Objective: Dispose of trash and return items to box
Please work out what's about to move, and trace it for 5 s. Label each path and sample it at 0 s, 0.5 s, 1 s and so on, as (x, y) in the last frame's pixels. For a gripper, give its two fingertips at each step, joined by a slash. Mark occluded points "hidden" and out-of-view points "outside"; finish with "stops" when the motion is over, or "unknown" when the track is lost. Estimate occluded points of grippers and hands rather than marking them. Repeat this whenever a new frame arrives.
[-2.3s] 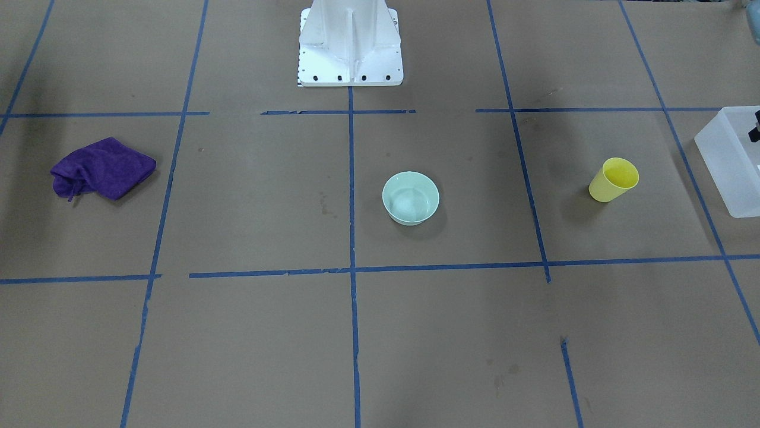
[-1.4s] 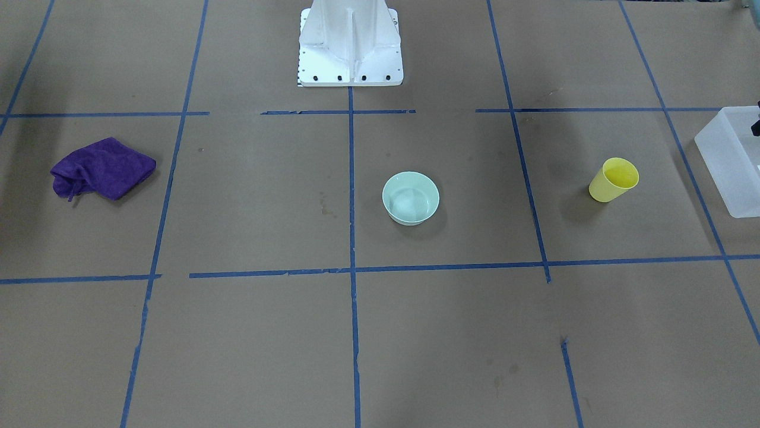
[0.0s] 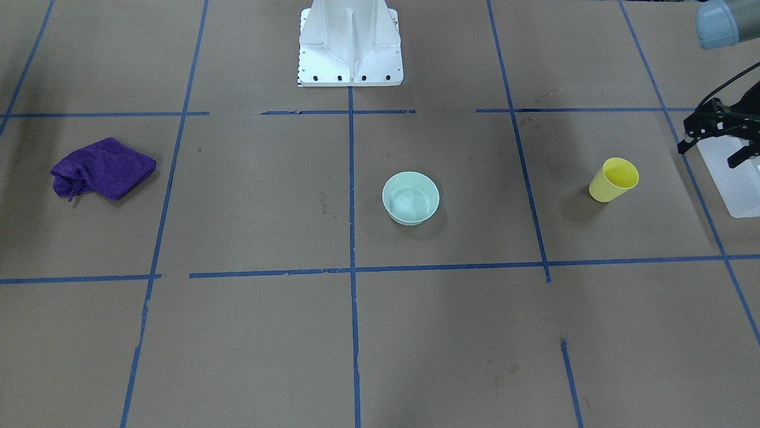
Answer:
yellow cup: (614, 180) (614, 180) (614, 180) (614, 180) (614, 180) (612, 177) (611, 174) (624, 171) (697, 169) hidden hidden
robot's left gripper: (730, 164)/(683, 151) (691, 184)/(647, 174) (663, 178)/(623, 168) (656, 175)/(618, 164) (650, 184)/(613, 173) (643, 190)/(612, 180) (626, 186)/(623, 185) (629, 179)/(627, 179) (727, 178)/(725, 177) outside outside
robot's right gripper: outside outside outside outside outside outside outside outside outside (21, 178)/outside (38, 175)/outside

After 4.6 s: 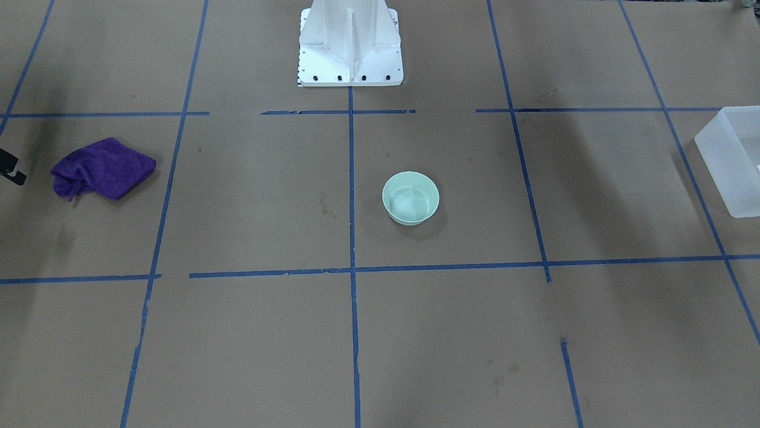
purple cloth: (103, 168) (103, 168) (103, 168) (105, 168) (107, 169) (94, 170) (71, 173) (52, 175) hidden hidden hidden
robot's left gripper: outside outside outside outside outside outside outside/(756, 173) (689, 187)/(653, 179) (561, 188)/(527, 182) (474, 182)/(440, 180) (463, 181)/(429, 181)
robot's right gripper: (32, 178)/outside (38, 172)/outside (73, 167)/(36, 167) (112, 169)/(75, 167) (119, 169)/(83, 167) (104, 167)/(99, 167) (87, 156)/(85, 156) (25, 143)/(24, 143) outside outside outside

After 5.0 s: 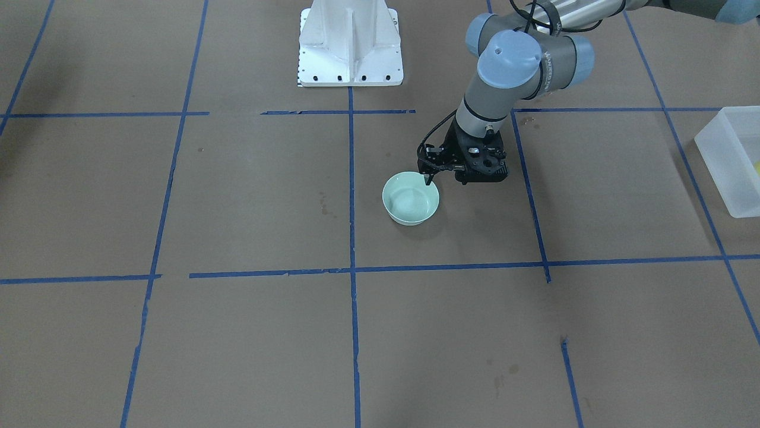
mint green bowl: (411, 197) (411, 197) (410, 196) (413, 194) (430, 189) hidden hidden hidden hidden hidden hidden
robot's left gripper: (462, 181)/(428, 181) (451, 187)/(419, 187) (446, 189)/(416, 189) (431, 191)/(429, 191) (442, 190)/(440, 190) (527, 187)/(526, 187) (694, 175)/(692, 175) outside outside outside outside

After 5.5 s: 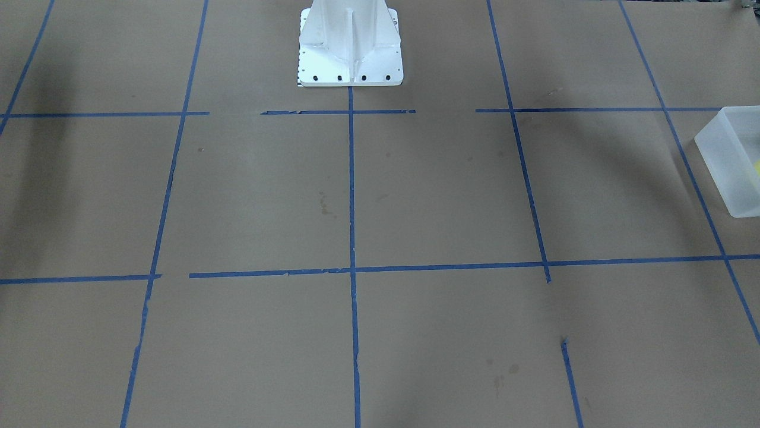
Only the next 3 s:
robot's left gripper: outside outside outside (759, 147)/(712, 140) outside/(721, 116) outside/(726, 119) outside/(727, 122)

